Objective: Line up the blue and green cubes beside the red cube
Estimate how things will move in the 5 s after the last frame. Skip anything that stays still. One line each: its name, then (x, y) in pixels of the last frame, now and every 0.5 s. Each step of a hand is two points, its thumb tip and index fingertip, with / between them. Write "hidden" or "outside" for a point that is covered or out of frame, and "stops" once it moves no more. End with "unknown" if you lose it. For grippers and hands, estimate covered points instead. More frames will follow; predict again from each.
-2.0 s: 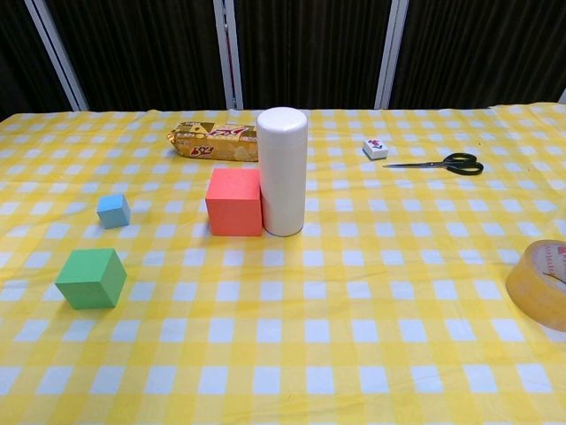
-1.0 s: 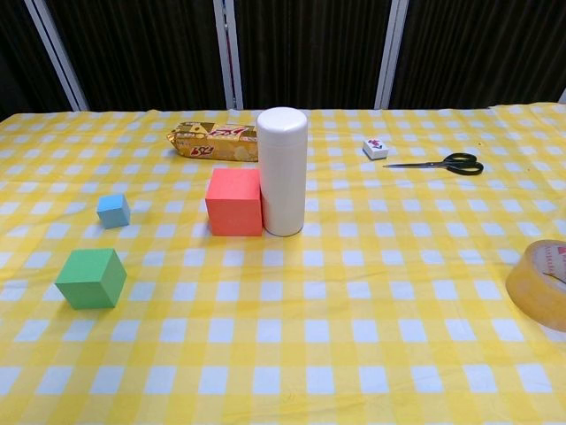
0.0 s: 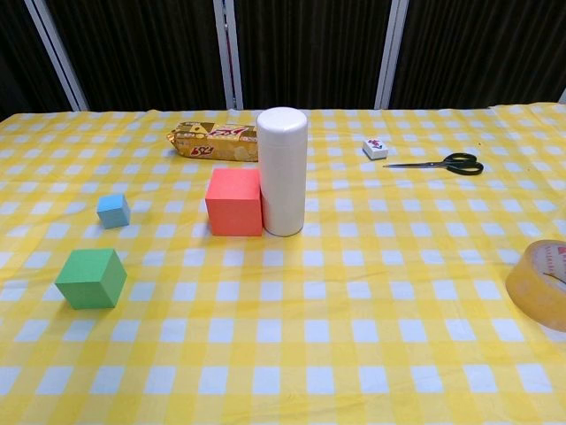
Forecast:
green cube: (91, 278) (91, 278) (91, 278) (91, 278) (91, 278) (93, 277) (94, 276) (94, 271) (98, 270) (101, 268) (87, 236)
five-fingered robot hand: outside outside (20, 294)/(39, 222) (57, 311)/(74, 242) (66, 312)/(82, 244) (82, 305)/(90, 242) (87, 309)/(86, 250) (85, 297)/(86, 247) (94, 295)/(95, 246) (108, 297)/(108, 243) (94, 263)/(94, 211)

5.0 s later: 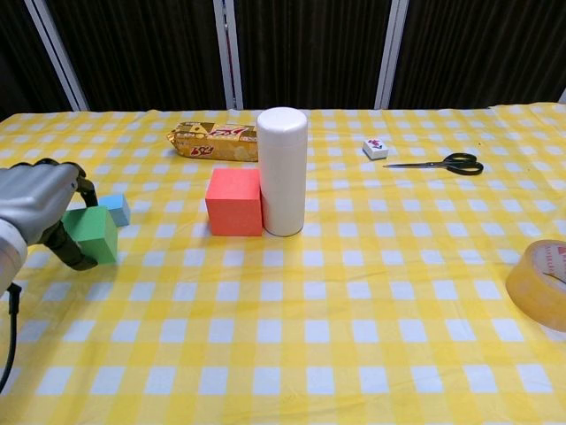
green cube: (87, 236) (112, 193) (122, 191) (143, 189) (137, 186) (143, 190) (165, 197) (185, 199) (188, 201) (194, 205) (194, 206)
five-fingered robot hand: (94, 263)/(94, 211) (116, 217)/(120, 168) (124, 215)/(131, 167) (144, 213)/(151, 166) (137, 210)/(145, 164) (144, 212)/(152, 168) (166, 219)/(174, 175) (186, 221)/(193, 177) (189, 223)/(197, 179) (196, 228)/(205, 182) (197, 228)/(206, 183)

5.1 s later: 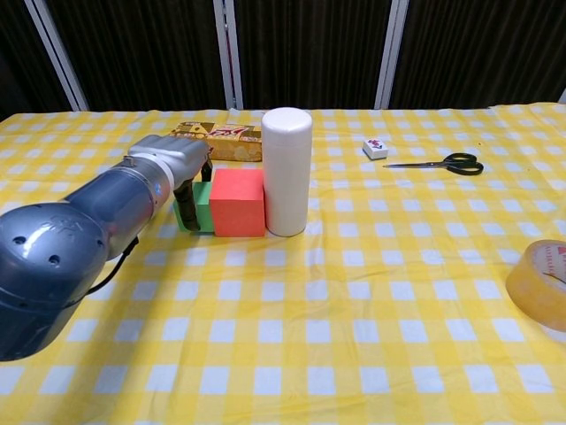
five-fingered robot hand: (197, 228)/(206, 183) (192, 230)/(203, 185) (198, 233)/(209, 188) (195, 232)/(207, 188) (195, 224)/(209, 180) (198, 222)/(213, 177) (199, 222)/(214, 177) (199, 226)/(213, 181) (195, 235)/(212, 180) (190, 229)/(207, 179) (130, 200)/(141, 171)

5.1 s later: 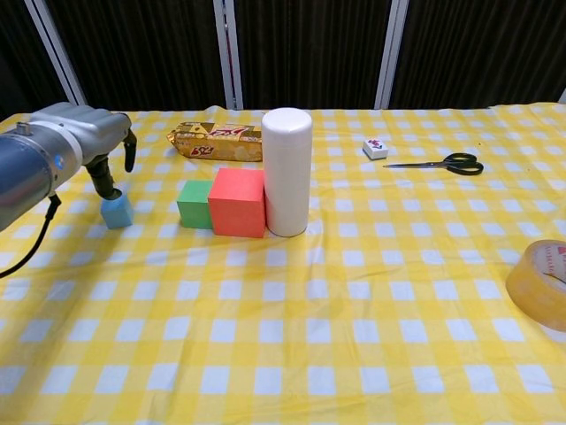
five-fingered robot hand: (119, 194)/(128, 170) (92, 213)/(98, 186) (75, 214)/(83, 180) (87, 217)/(89, 181) (98, 218)/(97, 183) (106, 219)/(104, 185) (114, 223)/(114, 189) (111, 223)/(112, 191) (115, 225)/(119, 194) (112, 228)/(115, 197) (119, 224)/(122, 193)

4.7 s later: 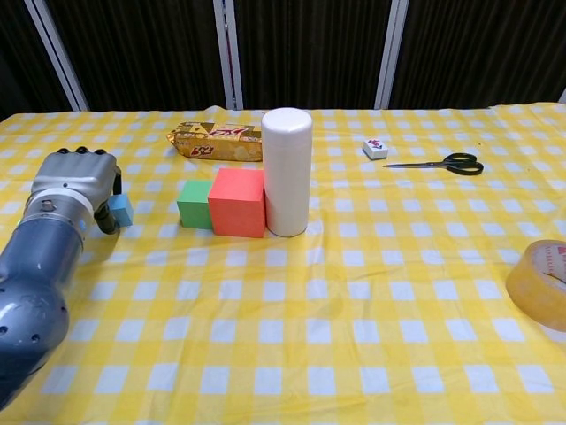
small blue cube: (117, 211) (123, 205) (125, 185) (143, 168) (149, 168) (142, 178) (152, 189) (161, 195) (165, 197) (169, 199) (172, 201)
five-fingered robot hand: (115, 228)/(118, 197) (121, 221)/(124, 191) (122, 200)/(126, 170) (140, 181)/(146, 153) (145, 181)/(153, 153) (139, 191)/(148, 163) (149, 203)/(158, 174) (158, 208)/(167, 180) (163, 211)/(172, 182) (167, 213)/(176, 184) (169, 214)/(178, 186)

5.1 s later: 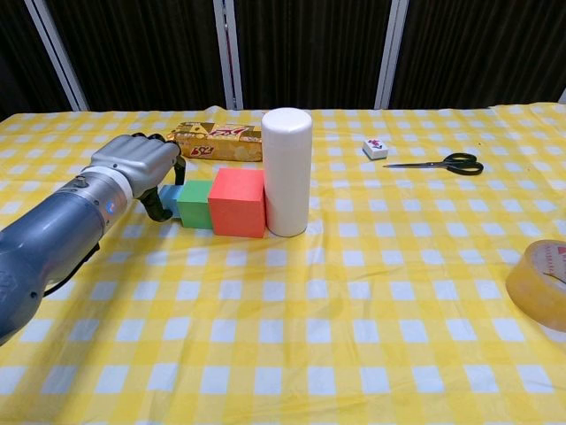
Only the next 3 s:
five-fingered robot hand: (170, 214)/(179, 186) (172, 215)/(180, 187) (170, 220)/(179, 190) (170, 221)/(179, 192) (169, 225)/(180, 188) (163, 220)/(180, 169) (103, 213)/(127, 150)

